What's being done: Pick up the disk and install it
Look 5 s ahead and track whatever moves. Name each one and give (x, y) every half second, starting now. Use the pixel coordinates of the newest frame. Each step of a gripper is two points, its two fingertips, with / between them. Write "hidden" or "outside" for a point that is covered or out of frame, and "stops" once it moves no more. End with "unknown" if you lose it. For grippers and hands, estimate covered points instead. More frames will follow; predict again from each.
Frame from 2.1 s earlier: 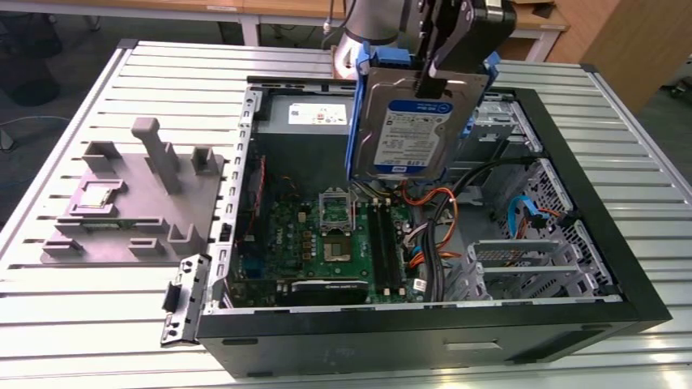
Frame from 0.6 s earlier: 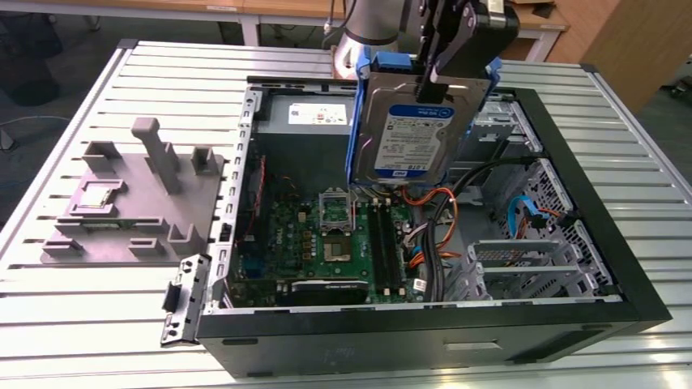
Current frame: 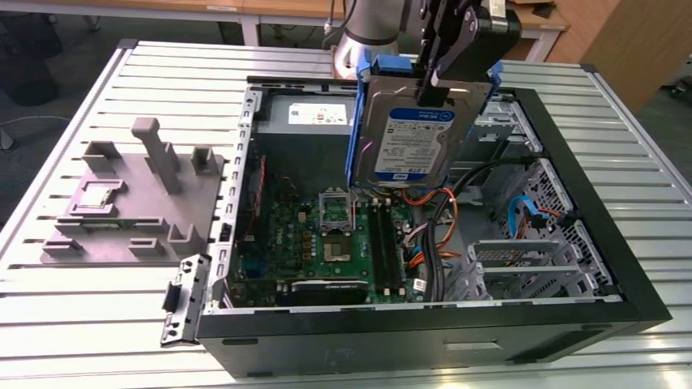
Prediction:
hard disk in blue caddy: (414, 130) (414, 131) (415, 132) (415, 133) (415, 134) (416, 134) (418, 135) (420, 137) (423, 138) (427, 139) (435, 140)
gripper: (424, 84)/(429, 103) (424, 85)/(429, 104) (424, 86)/(429, 105) (425, 87)/(430, 106) (425, 87)/(430, 106) (425, 89)/(430, 109) (426, 91)/(431, 111) (426, 92)/(431, 111) (430, 92)/(435, 112) (437, 92)/(443, 112) (445, 92)/(451, 112)

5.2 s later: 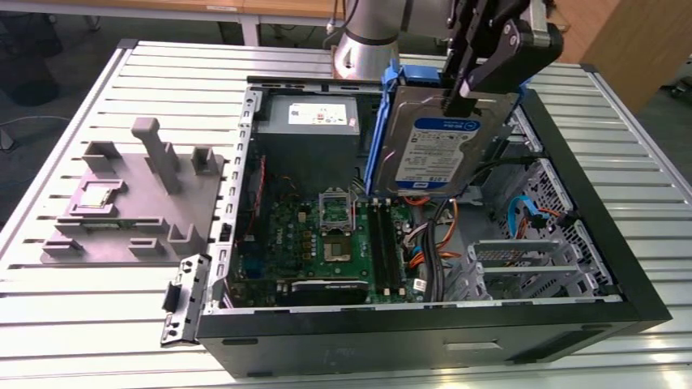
hard disk in blue caddy: (438, 140) (443, 144) (447, 150) (451, 158) (455, 166) (457, 174) (460, 182) (463, 189) (467, 192) (471, 196) (475, 199)
gripper: (449, 92)/(455, 112) (455, 95)/(461, 115) (459, 102)/(466, 122) (463, 109)/(470, 130) (466, 117)/(474, 139) (469, 124)/(477, 147) (473, 131)/(481, 155) (476, 139)/(485, 164) (479, 145)/(488, 171) (482, 149)/(491, 175) (487, 151)/(497, 177)

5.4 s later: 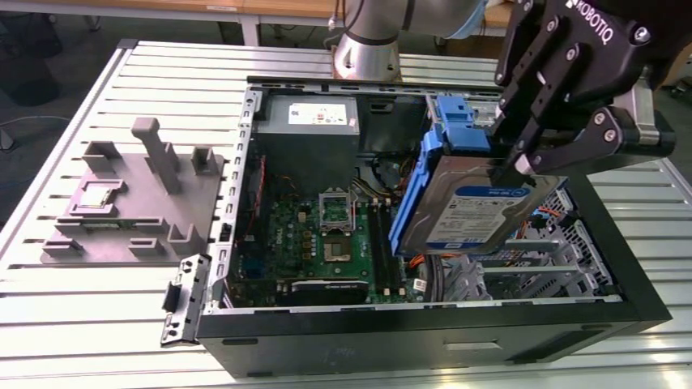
hard disk in blue caddy: (478, 202) (488, 202) (498, 202) (508, 202) (523, 202) (535, 202) (546, 202) (556, 202) (561, 203) (566, 204) (569, 205)
gripper: (495, 151)/(505, 177) (505, 151)/(516, 177) (516, 151)/(527, 177) (528, 151)/(539, 177) (542, 151)/(554, 177) (557, 151)/(570, 177) (570, 151)/(584, 177) (581, 152)/(595, 177) (586, 153)/(600, 179) (590, 155)/(605, 180) (595, 156)/(610, 181)

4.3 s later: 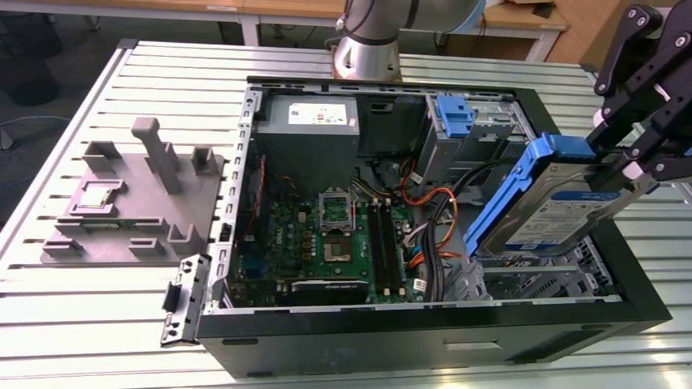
gripper: (588, 154)/(603, 180) (593, 156)/(608, 181) (598, 157)/(613, 182) (599, 157)/(614, 182) (600, 157)/(616, 182) (601, 159)/(616, 184) stops

